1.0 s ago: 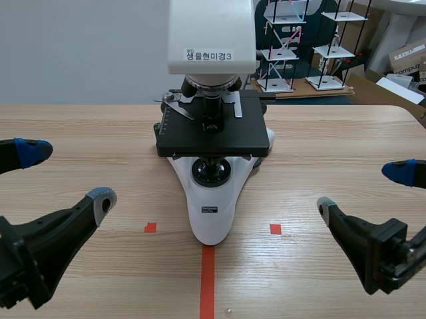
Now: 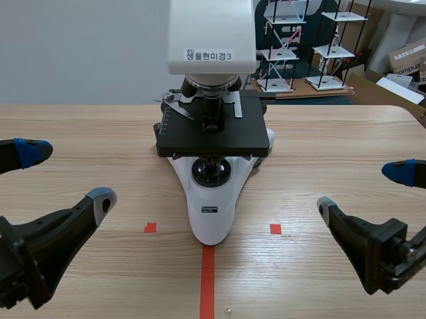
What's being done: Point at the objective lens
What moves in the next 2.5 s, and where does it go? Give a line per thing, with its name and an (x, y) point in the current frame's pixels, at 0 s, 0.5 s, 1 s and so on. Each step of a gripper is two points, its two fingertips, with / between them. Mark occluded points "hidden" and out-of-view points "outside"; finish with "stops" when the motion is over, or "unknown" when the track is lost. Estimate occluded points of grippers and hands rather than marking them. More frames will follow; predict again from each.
robot's left gripper: (57, 151)/(112, 189) (118, 134)/(133, 145) (162, 118)/(162, 118) (186, 121)/(186, 121) stops

